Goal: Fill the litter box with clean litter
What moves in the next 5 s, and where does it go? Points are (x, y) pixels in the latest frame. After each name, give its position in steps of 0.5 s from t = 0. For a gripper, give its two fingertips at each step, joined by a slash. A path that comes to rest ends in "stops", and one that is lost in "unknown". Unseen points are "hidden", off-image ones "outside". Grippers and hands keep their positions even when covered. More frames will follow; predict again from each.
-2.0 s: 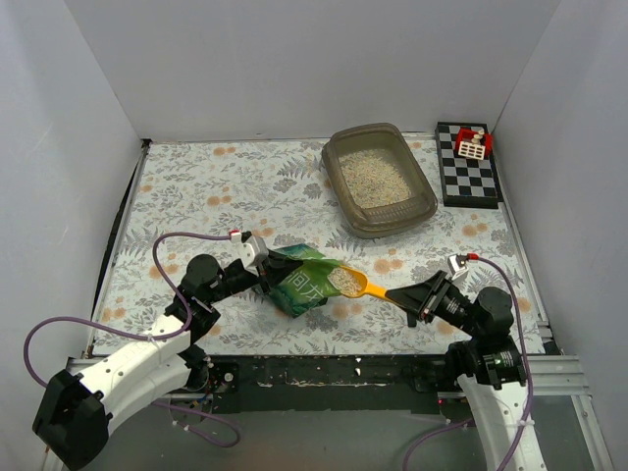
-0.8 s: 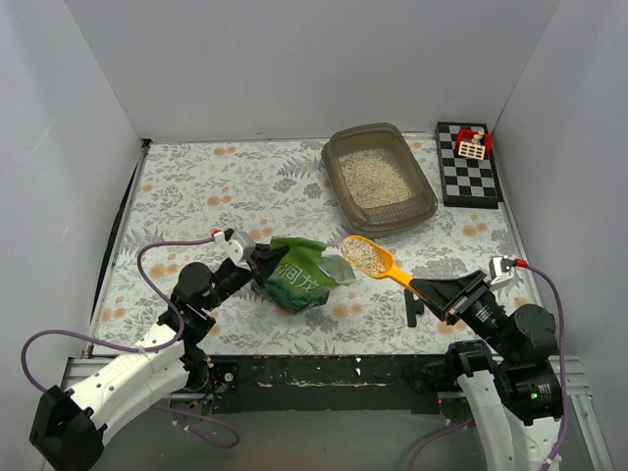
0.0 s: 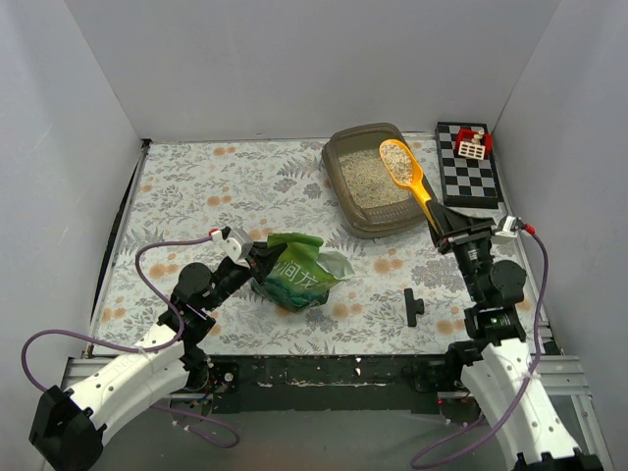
green litter bag: (300, 272) (300, 272) (299, 271) (300, 270) (300, 270) (300, 270) (300, 270) (299, 270) (299, 271) (293, 273) (287, 273)
yellow plastic scoop: (407, 175) (400, 140) (395, 161) hidden (383, 182) (374, 207) (362, 239) (349, 260) (333, 264) hidden hidden
robot's right gripper: (430, 200)/(428, 204) (415, 147)/(418, 152) (396, 170)/(403, 172) (381, 150)/(390, 148) (384, 173)/(393, 171) (395, 249)/(403, 245) (380, 256)/(387, 254) (361, 256)/(368, 254) (330, 257)/(336, 257) (310, 271)/(314, 272) (306, 272)/(309, 274)

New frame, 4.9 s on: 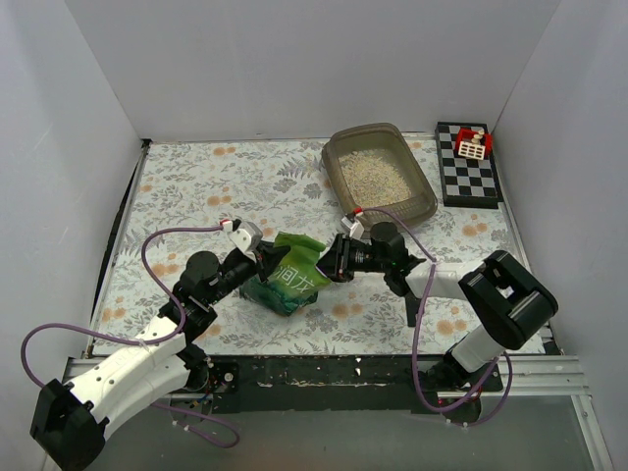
green litter bag: (287, 273) (286, 275) (290, 278) (294, 281) (298, 283) (305, 284) (312, 287) stops
yellow plastic scoop: hidden hidden hidden (348, 284) (350, 285) (355, 284) (361, 284) (365, 288) (368, 291) (373, 290) (375, 288)
robot's left gripper: (288, 245)/(290, 246) (290, 246)/(292, 247) (294, 248)/(295, 250) (295, 250)/(296, 252) (304, 258)/(305, 260) (315, 275)/(316, 278) (319, 286)/(320, 288) (313, 278)/(314, 280) stops
robot's right gripper: (306, 272)/(309, 274) (314, 273)/(316, 276) (336, 278)/(336, 280) (358, 283)/(357, 285) (368, 285)/(368, 288) (370, 283)/(371, 287) (380, 285)/(382, 289) (388, 289)/(390, 293) (389, 292)/(390, 297) (398, 293)/(399, 298) (409, 294)/(410, 299)

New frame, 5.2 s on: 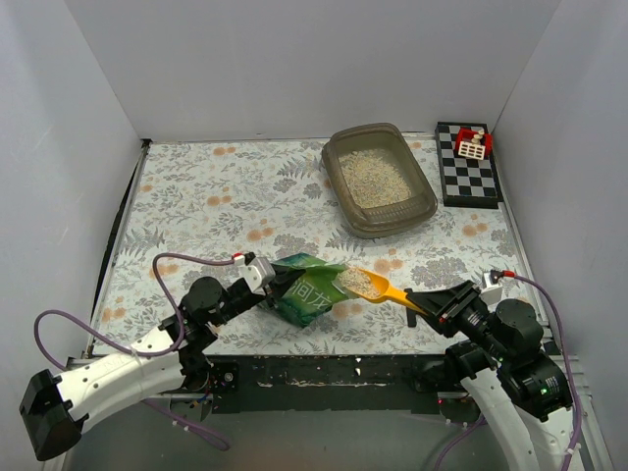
green litter bag: (309, 289) (306, 288) (302, 282) stops
yellow plastic scoop: (375, 288) (374, 281) (374, 268) (376, 224) (383, 179) (390, 159) (394, 156) hidden hidden (434, 272) hidden
robot's left gripper: (305, 268)/(306, 270) (298, 263)/(300, 265) (286, 252)/(288, 253) stops
robot's right gripper: (409, 295)/(410, 300) (407, 288)/(408, 292) (410, 278)/(409, 283) (413, 246)/(410, 249) (411, 200)/(409, 203) (407, 155)/(411, 160) (398, 156)/(405, 159) (381, 139)/(390, 138) (401, 151)/(411, 150) (436, 255)/(446, 256) (441, 263)/(449, 266)

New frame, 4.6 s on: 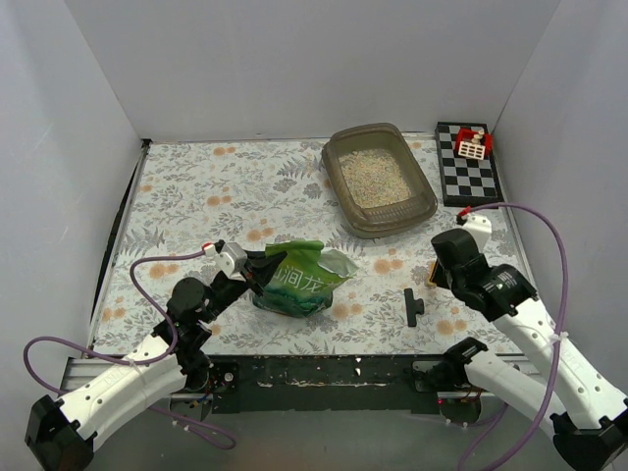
green litter bag: (301, 279) (301, 279) (297, 275) (292, 270) (288, 269) (286, 276) (283, 278) (281, 280) (281, 280) (281, 280) (288, 279)
yellow plastic scoop: (434, 272) hidden hidden hidden hidden hidden (443, 258) stops
robot's left gripper: (284, 249)/(286, 251) (285, 249)/(286, 251) (285, 249)/(286, 251) (273, 244)/(275, 246) (266, 239)/(268, 240) (264, 252)/(266, 253) (262, 257)/(264, 258) stops
robot's right gripper: (438, 269)/(447, 271) (437, 263)/(445, 266) (414, 252)/(436, 257) (369, 252)/(383, 241) (351, 270)/(359, 247) (347, 269)/(349, 244) (341, 262)/(339, 239) (334, 254)/(331, 239) (327, 253)/(322, 239) (321, 254)/(314, 238) (312, 251)/(312, 251)

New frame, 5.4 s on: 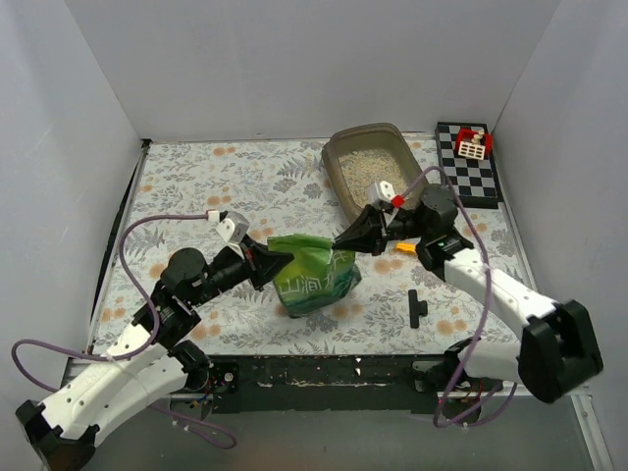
green litter bag: (313, 275) (343, 287) (345, 293) (345, 294) (345, 295) (345, 295) (339, 293) (324, 296) stops
robot's left gripper: (293, 254)/(295, 255) (306, 262)/(312, 275) (319, 273)/(324, 290) (329, 268)/(333, 287) (337, 274)/(338, 294) (343, 284)/(343, 288) (336, 280)/(336, 282) (304, 275)/(305, 277) (303, 276)/(303, 278) stops
robot's right gripper: (329, 244)/(329, 244) (360, 268)/(360, 268) (371, 277)/(371, 277) (372, 283)/(372, 283) (371, 283)/(371, 283) (371, 283)/(371, 283) (371, 283)/(371, 283) (363, 284)/(363, 284) (363, 302)/(368, 279) (360, 298)/(364, 280) (360, 293)/(362, 280)

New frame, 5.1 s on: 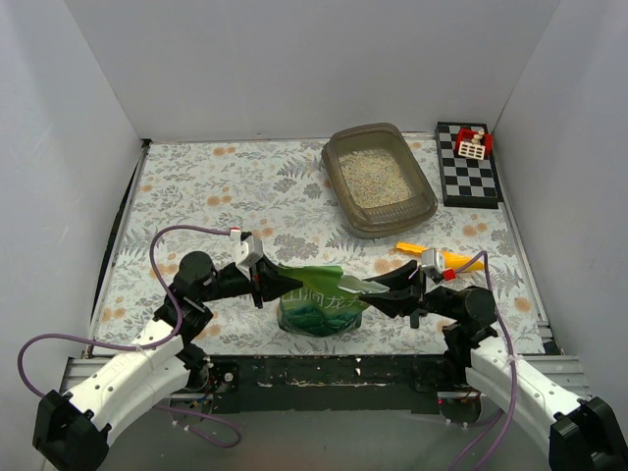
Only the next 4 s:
green litter bag: (325, 299) (323, 301) (318, 304) (319, 318) (320, 329) (318, 330) (310, 322) stops
robot's left gripper: (302, 280)/(303, 282) (302, 281)/(303, 283) (297, 288)/(298, 288) (290, 324)/(291, 323) (285, 342)/(286, 341) (284, 338)/(285, 337) (279, 328)/(281, 327) (280, 327)/(282, 326) (274, 306)/(277, 305)
robot's right gripper: (360, 293)/(361, 280) (358, 286)/(358, 286) (356, 291)/(356, 291) (356, 326)/(356, 326) (355, 305)/(358, 305) (339, 313)/(341, 304) (320, 341)/(321, 323) (334, 344)/(334, 327) (336, 335)/(336, 335)

